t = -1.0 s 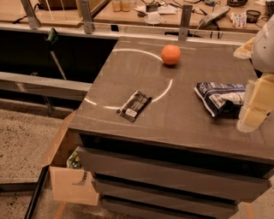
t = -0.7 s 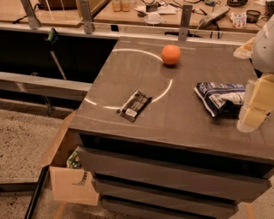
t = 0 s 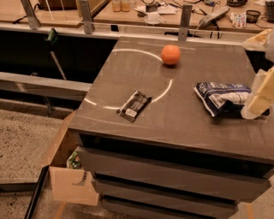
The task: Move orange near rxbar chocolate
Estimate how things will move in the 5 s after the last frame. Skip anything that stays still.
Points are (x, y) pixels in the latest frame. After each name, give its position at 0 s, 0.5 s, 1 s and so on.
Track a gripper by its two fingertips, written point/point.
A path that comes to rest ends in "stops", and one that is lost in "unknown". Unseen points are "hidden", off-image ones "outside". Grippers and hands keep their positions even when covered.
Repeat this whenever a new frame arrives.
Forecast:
robot gripper with yellow fingers: (247, 114)/(244, 45) (229, 92)/(245, 41) (214, 78)/(238, 36) (210, 80)/(235, 41) (200, 75)/(225, 41) (191, 71)/(219, 41) (183, 70)/(212, 43) (175, 68)/(204, 44) (168, 67)/(195, 44) (162, 64)/(182, 45) (162, 62)/(170, 50)

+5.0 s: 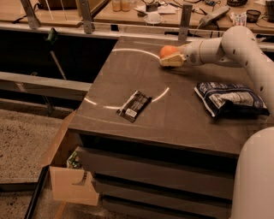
orange: (170, 55) (177, 45) (176, 42) (174, 50) (171, 54) (164, 71) (156, 84) (151, 90) stops
black rxbar chocolate bar: (134, 106) (134, 106) (134, 106) (134, 106) (134, 106) (134, 106) (132, 107) (130, 108) stops
robot gripper with yellow fingers: (162, 62)/(170, 50) (170, 53)/(178, 39) (170, 53)/(176, 36) (170, 61)/(175, 44) (167, 65)/(172, 47) (160, 83)/(165, 63) (152, 96)/(157, 77) (147, 102)/(153, 83) (147, 103)/(154, 83) (150, 111)/(158, 78) (159, 107)/(170, 67)

